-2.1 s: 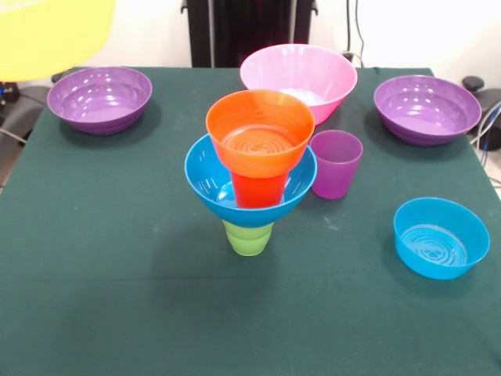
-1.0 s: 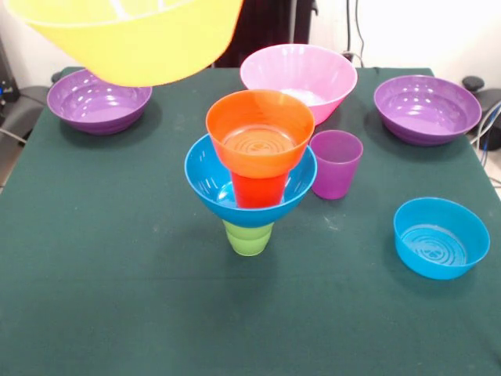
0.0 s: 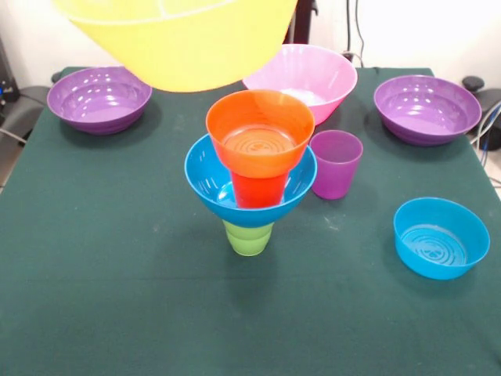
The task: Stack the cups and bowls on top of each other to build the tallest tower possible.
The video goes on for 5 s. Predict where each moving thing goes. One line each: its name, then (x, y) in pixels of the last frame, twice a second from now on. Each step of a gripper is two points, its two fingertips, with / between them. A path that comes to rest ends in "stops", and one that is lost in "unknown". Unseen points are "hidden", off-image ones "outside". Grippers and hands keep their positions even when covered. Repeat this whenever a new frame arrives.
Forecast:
large yellow bowl: (179, 11) (198, 33) (210, 50) (219, 60) (235, 60) (225, 54) (218, 52) (221, 51) (237, 57) (242, 57) (233, 63)
black robot gripper: outside outside (283, 13)/(291, 16) (286, 19)/(295, 22) (297, 20)/(305, 23) (290, 16)/(298, 20) (283, 14)/(291, 17) (286, 13)/(294, 17) (299, 18)/(308, 21) (306, 20)/(315, 23) (297, 23)/(305, 27)

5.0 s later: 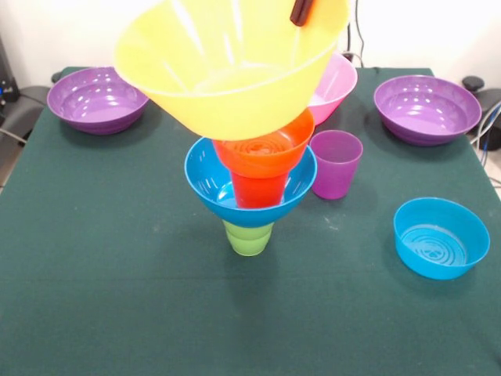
large yellow bowl: (233, 63) (225, 56) (230, 56) (232, 55) (233, 54) (235, 54) (238, 56) (245, 63) (247, 60) (233, 56) (231, 56)
black robot gripper: (297, 23)/(305, 27) (294, 20)/(302, 23) (298, 18)/(306, 21) (299, 18)/(308, 21) (301, 17)/(309, 20) (302, 16)/(311, 20) (306, 18)/(314, 21) (312, 24)/(321, 27) (313, 23)/(322, 26) (300, 20)/(308, 23) (299, 19)/(308, 22)

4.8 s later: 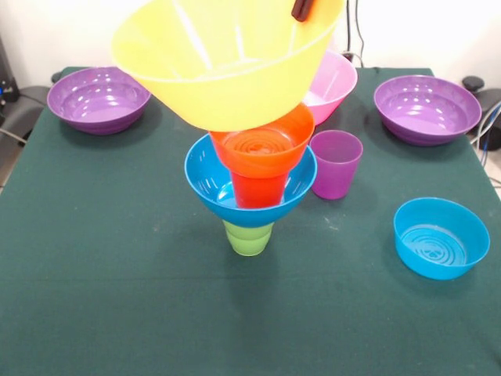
large yellow bowl: (229, 56) (233, 58) (239, 66) (240, 69) (238, 68) (246, 65) (254, 61) (250, 56) (245, 59) (250, 69) (259, 70)
black robot gripper: (298, 19)/(307, 22) (301, 20)/(310, 24) (307, 29)/(315, 32) (307, 32)/(315, 35) (306, 31)/(315, 34) (314, 28)/(323, 31) (322, 24)/(330, 27) (321, 20)/(330, 23) (315, 23)/(324, 26) (316, 33)/(325, 37) (326, 37)/(335, 40)

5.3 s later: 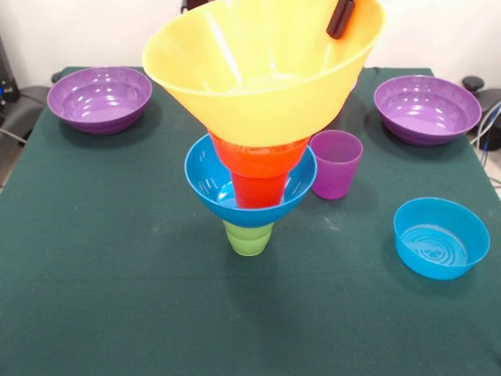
large yellow bowl: (264, 68) (262, 64) (261, 63) (264, 61) (259, 60) (251, 59) (256, 57) (263, 63) (254, 60) (250, 54) (250, 54)
black robot gripper: (333, 36)/(342, 39) (335, 33)/(344, 36) (333, 34)/(342, 37) (336, 31)/(345, 34) (332, 31)/(340, 34) (322, 33)/(330, 36) (320, 32)/(329, 36) (323, 35)/(331, 39) (316, 32)/(325, 36) (315, 27)/(324, 31) (315, 27)/(324, 31)

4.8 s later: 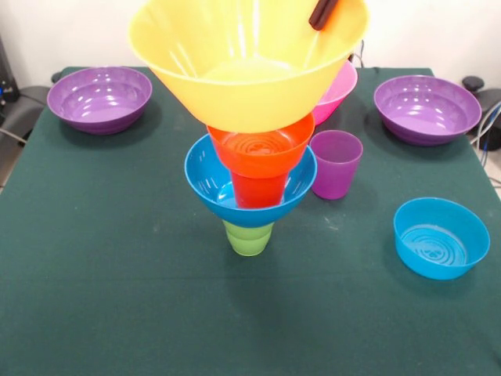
large yellow bowl: (249, 54) (250, 54) (250, 54) (250, 54) (250, 55) (251, 57) (252, 58) (254, 59) (259, 62) (266, 66) (269, 67)
black robot gripper: (315, 27)/(323, 31) (315, 27)/(324, 31) (315, 27)/(324, 31) (316, 28)/(324, 32) (316, 29)/(325, 33) (318, 30)/(326, 34) (319, 31)/(328, 34) (322, 31)/(330, 35) (329, 34)/(338, 38) (339, 38)/(347, 42) (342, 40)/(351, 44)

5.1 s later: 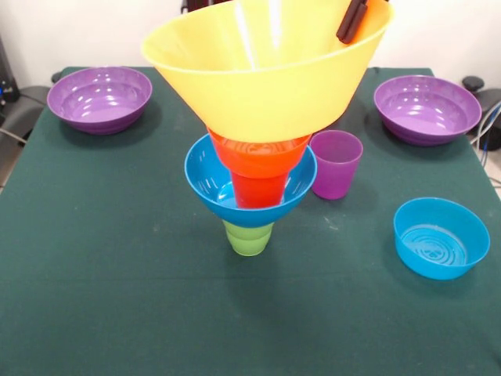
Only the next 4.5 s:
large yellow bowl: (269, 67) (276, 70) (282, 71) (282, 72) (281, 73) (275, 75) (274, 77) (277, 73) (270, 68) (267, 66)
black robot gripper: (343, 41)/(352, 45) (350, 42)/(359, 46) (355, 44)/(364, 48) (355, 44)/(364, 48) (351, 45)/(360, 49) (340, 50)/(348, 54) (333, 52)/(342, 56) (335, 48)/(343, 52) (329, 43)/(338, 47) (326, 41)/(335, 45)

